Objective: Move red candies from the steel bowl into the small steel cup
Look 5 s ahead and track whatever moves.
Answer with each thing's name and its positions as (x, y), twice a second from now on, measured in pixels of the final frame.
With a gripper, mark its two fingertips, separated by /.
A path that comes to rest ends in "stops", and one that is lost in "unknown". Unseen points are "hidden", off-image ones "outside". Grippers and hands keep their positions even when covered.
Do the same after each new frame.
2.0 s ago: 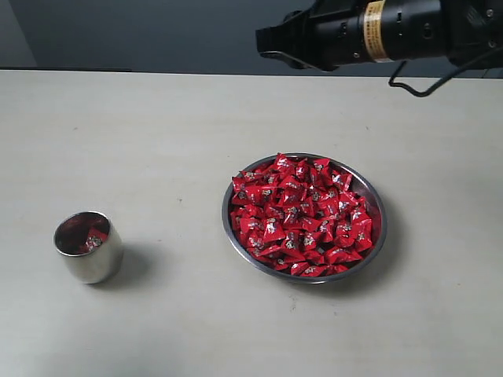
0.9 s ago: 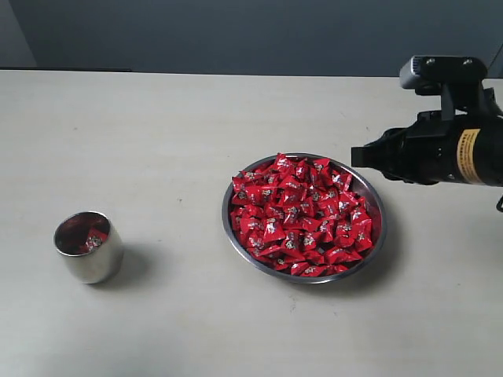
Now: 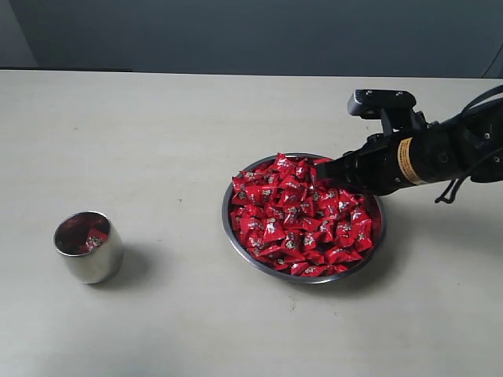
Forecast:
red wrapped candy: (302, 171) (302, 171) hidden hidden hidden hidden hidden (313, 173) (312, 176) hidden hidden
robot's right gripper: (330, 179)/(344, 178) (310, 161)/(324, 160) (305, 178)/(318, 175) (309, 176)/(322, 173) (307, 171)/(320, 167) (308, 184)/(320, 181) (310, 183)/(318, 181) (309, 159)/(318, 157) (307, 155)/(316, 152) (297, 178)/(305, 176) (295, 181)/(307, 178)

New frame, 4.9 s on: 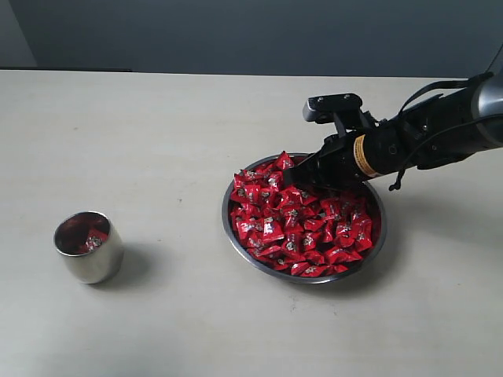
red wrapped candy: hidden hidden (311, 189) (311, 175) (311, 159) (308, 160) (302, 172) (296, 183) (235, 177) (136, 194) (83, 216)
robot's right gripper: (295, 181)/(307, 178) (297, 181)/(309, 178) (304, 178)/(304, 178) (307, 157)/(308, 156) (307, 140)/(307, 140) (325, 135)/(326, 135) (359, 141)/(360, 141) (306, 162)/(306, 162) (230, 161)/(230, 161) (121, 182)/(121, 182) (69, 209)/(69, 208)

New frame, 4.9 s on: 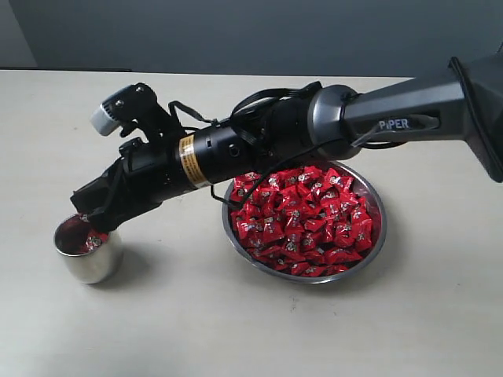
red wrapped candy: (84, 215) (77, 220) (74, 226) hidden hidden hidden hidden hidden hidden hidden hidden
robot's right gripper: (72, 201)/(72, 201) (64, 210)/(64, 210) (65, 216)/(66, 216) (58, 223)/(79, 205) (62, 128)/(88, 112) (196, 2)/(196, 2) (353, 76)/(353, 76) (399, 150)/(399, 150) (350, 182)/(350, 182) (299, 180)/(299, 180) (285, 198)/(285, 198)

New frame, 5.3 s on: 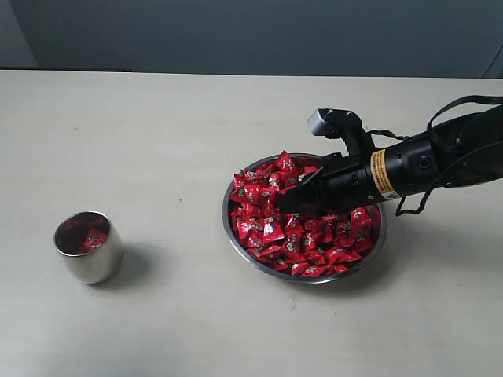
red wrapped candy: (273, 230) (273, 230) (273, 231) (272, 231) (270, 232) (267, 232) (270, 233) (271, 224) (280, 220) (288, 216) (287, 223)
robot's right gripper: (281, 204)/(281, 204) (270, 217)/(284, 216) (267, 226)/(282, 224) (265, 221)/(283, 221) (262, 221)/(280, 222) (257, 224)/(275, 225) (263, 227)/(272, 227) (269, 201)/(279, 201) (278, 185)/(288, 184) (281, 200)/(291, 198) (281, 209)/(293, 208)

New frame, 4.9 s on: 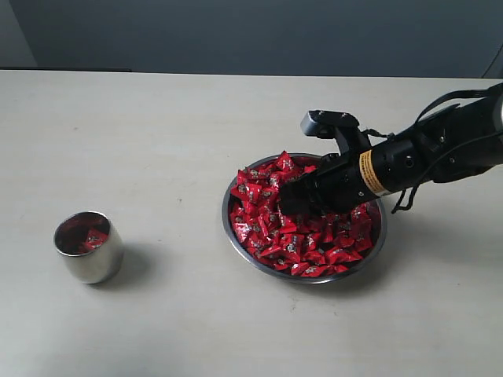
red wrapped candy: (287, 222) (286, 224) (285, 223) (284, 209) (283, 204) (283, 204) (282, 202) (282, 204) (282, 215) (284, 221) (284, 221)
robot's right gripper: (282, 207)/(292, 206) (281, 210)/(293, 208) (286, 203)/(287, 203) (285, 183)/(285, 183) (281, 184)/(282, 184) (276, 186)/(292, 184) (269, 176)/(284, 175) (273, 188)/(289, 187) (271, 193)/(286, 191) (268, 161)/(284, 160) (297, 198)/(315, 196)

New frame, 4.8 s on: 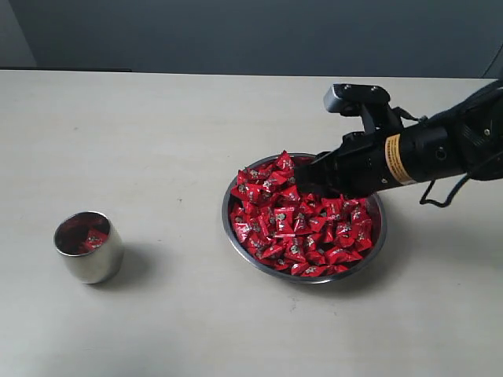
red wrapped candy: (284, 221) (284, 221) (284, 222) (284, 223) hidden hidden hidden hidden (295, 159) (318, 152) (295, 141)
robot's right gripper: (295, 186)/(312, 184) (297, 202)/(315, 200) (281, 212)/(303, 212) (273, 220)/(296, 217) (268, 224)/(290, 223) (262, 224)/(284, 223) (266, 225)/(278, 225) (270, 212)/(283, 212) (282, 157)/(295, 156) (320, 151)/(335, 150) (296, 143)/(310, 141)

